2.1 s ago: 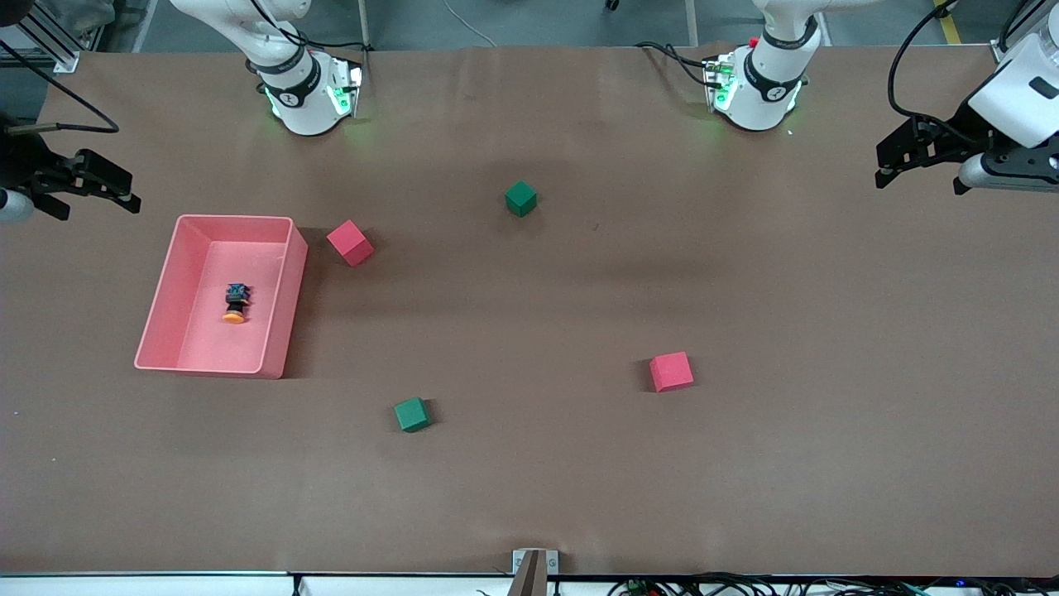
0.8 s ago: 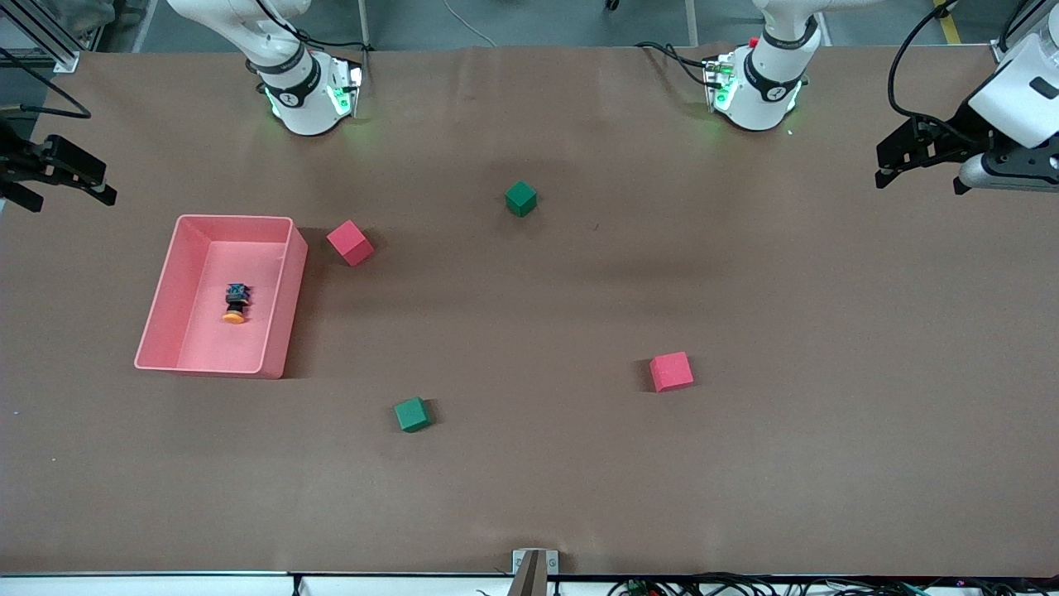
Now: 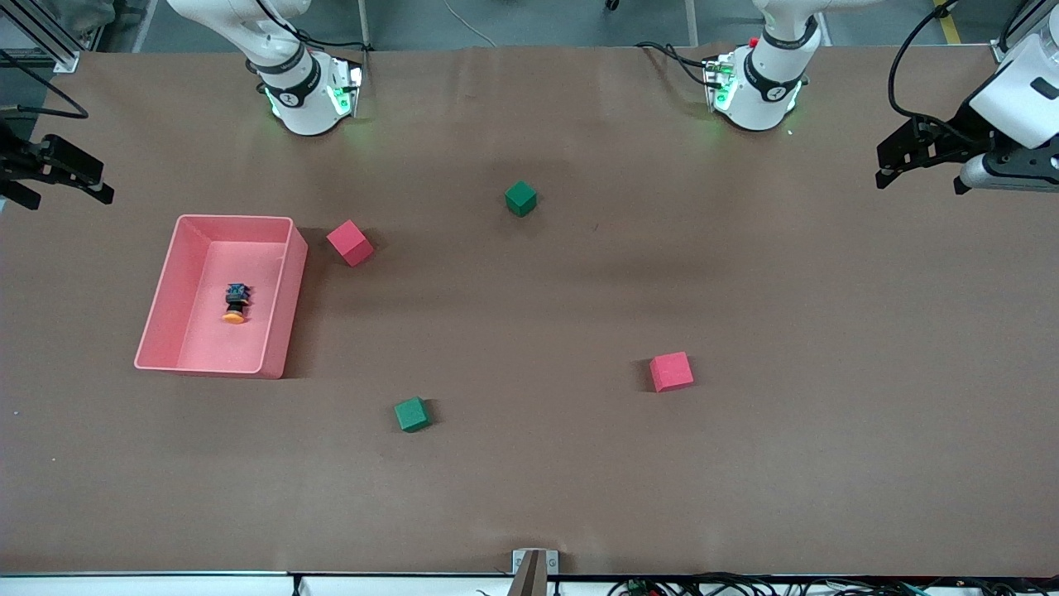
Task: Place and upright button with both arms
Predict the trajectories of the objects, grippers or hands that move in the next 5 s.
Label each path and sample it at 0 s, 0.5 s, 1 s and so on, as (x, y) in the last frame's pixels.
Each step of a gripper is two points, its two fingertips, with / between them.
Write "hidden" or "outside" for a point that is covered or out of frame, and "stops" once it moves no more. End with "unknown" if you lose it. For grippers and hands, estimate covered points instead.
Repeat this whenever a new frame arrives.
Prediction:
robot's right gripper: (41, 203)/(109, 198) (41, 203)/(110, 198) (41, 202)/(109, 197) (43, 201)/(111, 196) (46, 201)/(114, 196) (48, 199)/(115, 194) (47, 198)/(115, 193) (62, 214)/(127, 210) (141, 258)/(193, 257) (185, 291)/(230, 291) (204, 301)/(246, 301)

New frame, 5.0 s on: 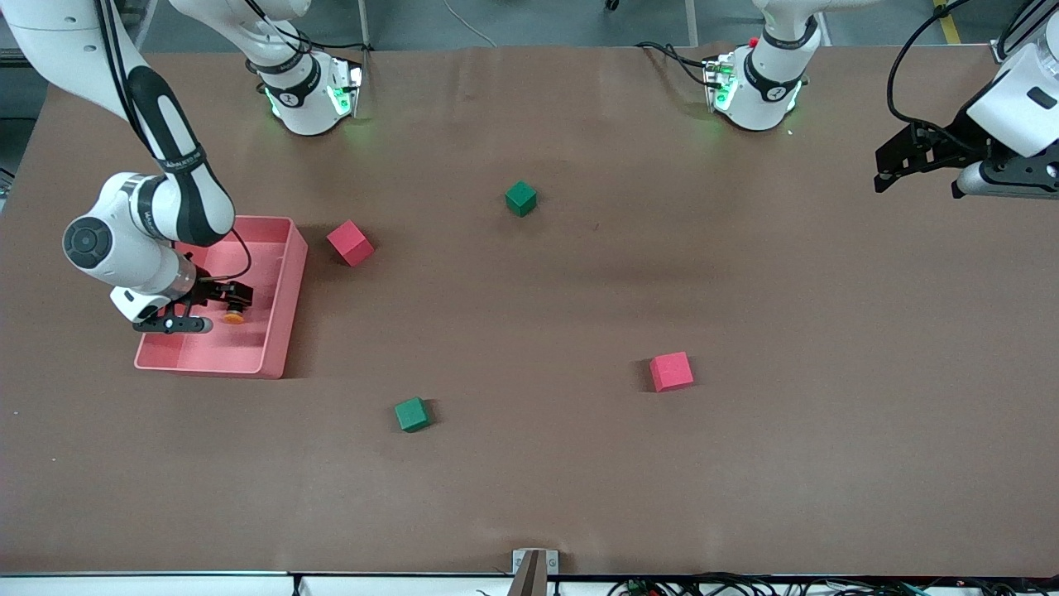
black push button with orange cap: (237, 303) (237, 303) (235, 304) (227, 307) (220, 313) (300, 311) (422, 303) hidden hidden hidden hidden
robot's left gripper: (879, 187)/(950, 193) (878, 187)/(949, 193) (878, 188)/(949, 193) (876, 190)/(946, 196) (872, 193)/(941, 200) (869, 195)/(939, 202) (865, 204)/(934, 210) stops
robot's right gripper: (204, 301)/(245, 301) (217, 306)/(255, 305) (229, 309)/(249, 308) (230, 312)/(250, 311) (209, 316)/(231, 315) (296, 310)/(321, 310) (444, 300)/(467, 300) (522, 308)/(543, 305) (541, 309)/(560, 305) (545, 309)/(576, 301) (505, 338)/(554, 331)

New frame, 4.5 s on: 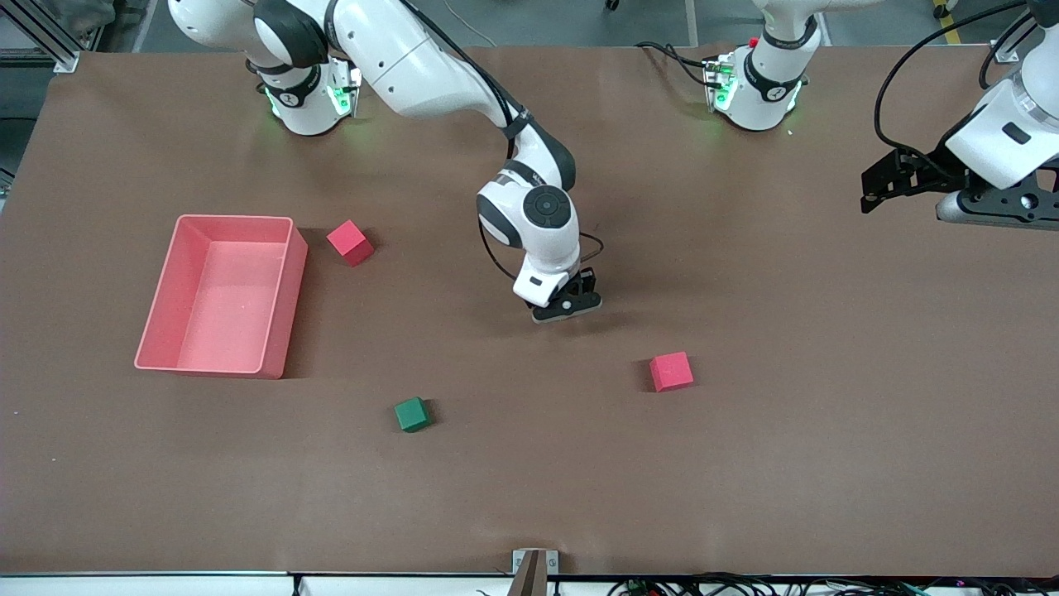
robot's left gripper: (866, 208)/(934, 214) (865, 209)/(933, 215) (809, 232)/(873, 230) (729, 261)/(787, 256) (616, 284)/(667, 276) (555, 296)/(600, 287) (536, 306)/(579, 300) (529, 301)/(570, 297) (539, 308)/(575, 303) (545, 311)/(565, 308) (551, 314)/(566, 311)
robot's right gripper: (545, 308)/(576, 300) (506, 338)/(555, 331) (374, 323)/(433, 325) (190, 265)/(258, 276) (69, 227)/(139, 237) (19, 212)/(89, 215) (32, 208)/(101, 208) (19, 204)/(87, 206) stops

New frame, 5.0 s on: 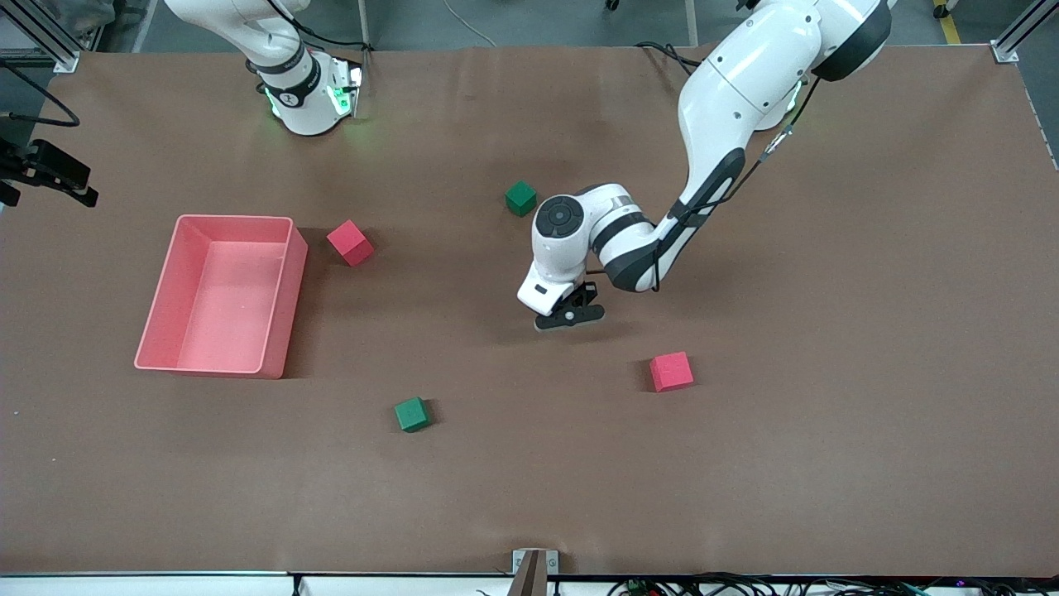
black push button with orange cap: hidden hidden hidden hidden hidden hidden hidden (897, 321) (922, 326) stops
robot's left gripper: (550, 313)/(566, 311) (576, 317)/(591, 311) (623, 293)/(638, 285) (694, 296)/(706, 283) (762, 309)/(773, 295) (825, 327)/(834, 311) (877, 331)/(881, 314) (906, 330)/(906, 313) (941, 336)/(939, 320) (935, 337)/(934, 321) (930, 338)/(930, 322)

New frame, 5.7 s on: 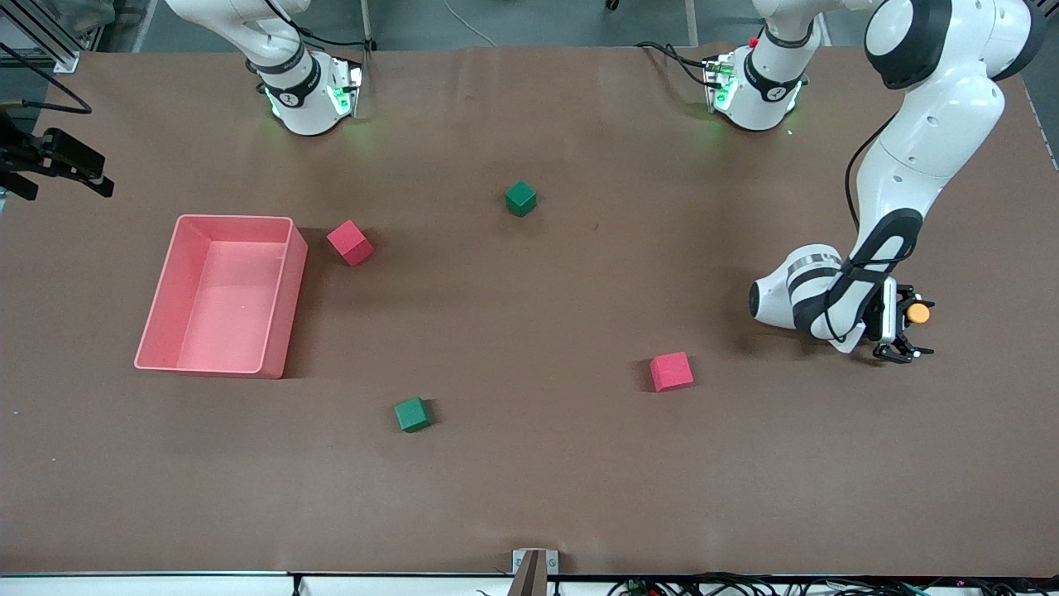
robot's left gripper: (931, 350)/(931, 307) (924, 345)/(926, 302) (928, 341)/(932, 297) (940, 336)/(944, 291) (949, 337)/(955, 289) (955, 347)/(971, 298) (943, 349)/(974, 301) (905, 333)/(953, 293) (895, 290)/(948, 267) (881, 236)/(943, 230) (896, 216)/(960, 213)

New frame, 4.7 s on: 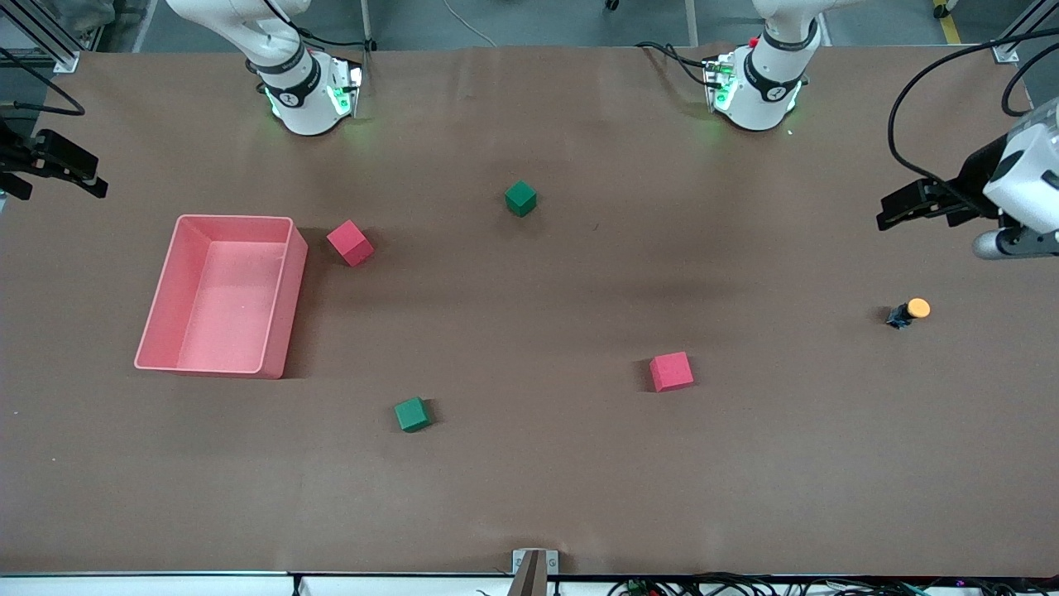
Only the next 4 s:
robot's left gripper: (883, 223)/(947, 220) (895, 215)/(960, 213) (895, 205)/(962, 205) (906, 185)/(974, 186) (910, 151)/(985, 152) (901, 147)/(974, 149) stops

